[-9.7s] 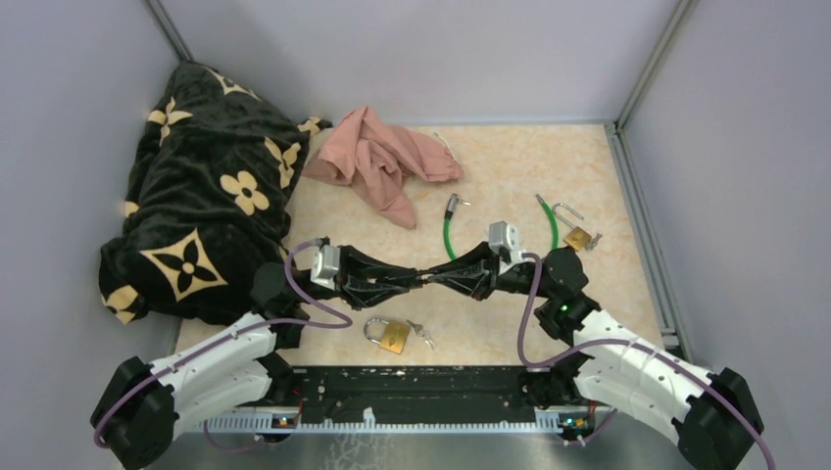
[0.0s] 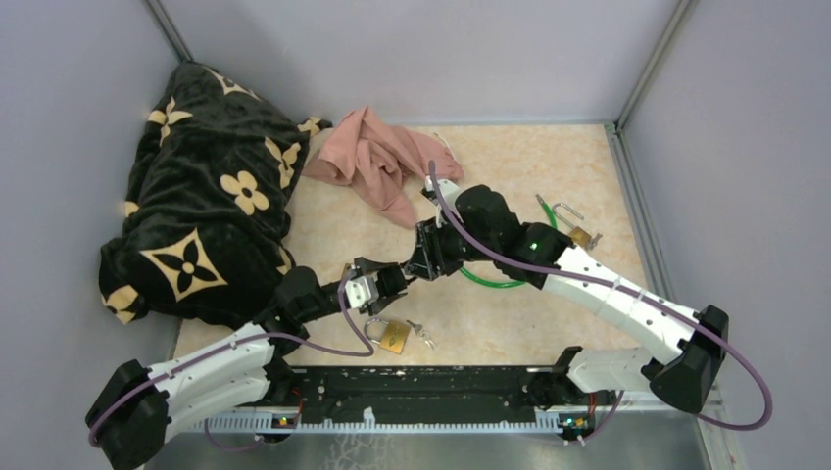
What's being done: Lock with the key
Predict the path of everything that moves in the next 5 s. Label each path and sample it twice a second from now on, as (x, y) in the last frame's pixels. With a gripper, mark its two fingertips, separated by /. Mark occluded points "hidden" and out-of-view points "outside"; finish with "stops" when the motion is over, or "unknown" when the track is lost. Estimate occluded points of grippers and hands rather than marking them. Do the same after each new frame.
small dark padlock with key: (404, 274) (403, 271) (402, 269) (401, 266) (400, 264) (399, 261) (399, 259) (398, 256) (397, 254) stops
robot's left gripper: (399, 265)/(407, 290) (396, 269)/(404, 293) (395, 269)/(403, 293) (398, 270)/(406, 295) (400, 269)/(407, 295) (399, 265)/(407, 291) (399, 264)/(408, 289) (398, 262)/(408, 286) (394, 256)/(407, 278) (393, 244)/(407, 266) (392, 225)/(408, 246)
robot's right gripper: (406, 269)/(418, 262) (411, 272)/(413, 271) (410, 273)/(417, 270) (410, 278)/(428, 269) (414, 279)/(418, 276) (411, 276)/(412, 276) (408, 274)/(409, 274) (403, 267)/(404, 267) (398, 257)/(399, 257) (395, 246)/(396, 245) (391, 227)/(392, 227)

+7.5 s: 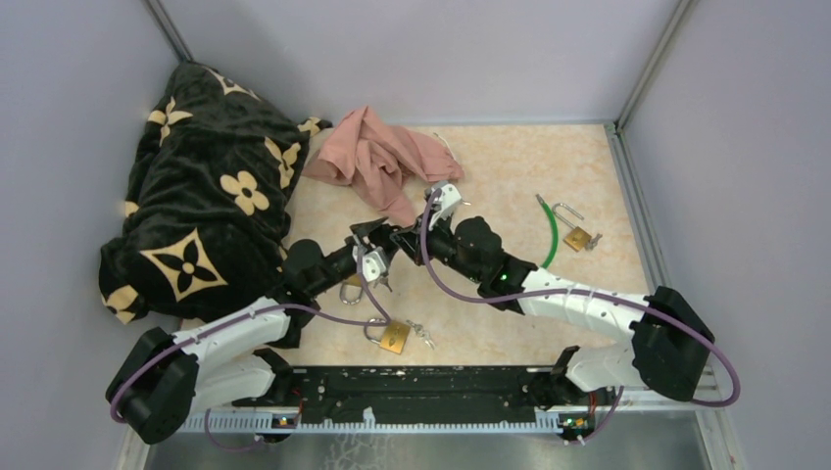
small dark padlock with key: (391, 236) (393, 242) (396, 248) (398, 254) (401, 260) (403, 267) (405, 273) stops
robot's left gripper: (391, 218)/(403, 241) (391, 222)/(403, 244) (410, 233)/(418, 256) (414, 249)/(421, 286) (405, 259)/(415, 299) (399, 254)/(409, 291) (410, 275)/(412, 303) (407, 279)/(409, 290) (400, 297)/(401, 309) stops
robot's right gripper: (392, 238)/(393, 237) (393, 238)/(394, 238) (395, 244)/(396, 244) (418, 265)/(419, 265) (432, 260)/(433, 260) (422, 263)/(423, 262) (415, 270)/(416, 269) (410, 286)/(424, 257) (416, 313)/(422, 280) (411, 306)/(414, 291) (411, 305)/(411, 303)

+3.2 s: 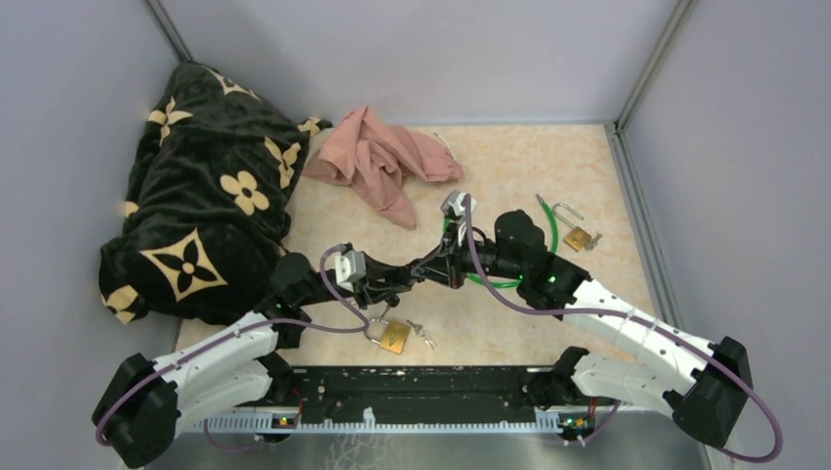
robot's left gripper: (410, 276)/(411, 284) (402, 297)/(403, 309) (400, 299)/(400, 311) (398, 300)/(398, 311) (401, 298)/(401, 310) (402, 289)/(404, 312) (396, 276)/(399, 309) (395, 275)/(397, 293) (399, 276)/(400, 288) (388, 280)/(390, 293) (385, 279)/(386, 293)
robot's right gripper: (412, 267)/(413, 266) (419, 294)/(430, 257) (415, 313)/(418, 292) (411, 304)/(412, 303) (412, 301)/(412, 300) (412, 296)/(412, 295) (411, 282)/(411, 281) (409, 280)/(409, 279) (408, 282)/(408, 280) (417, 300)/(421, 262) (412, 293)/(413, 276)

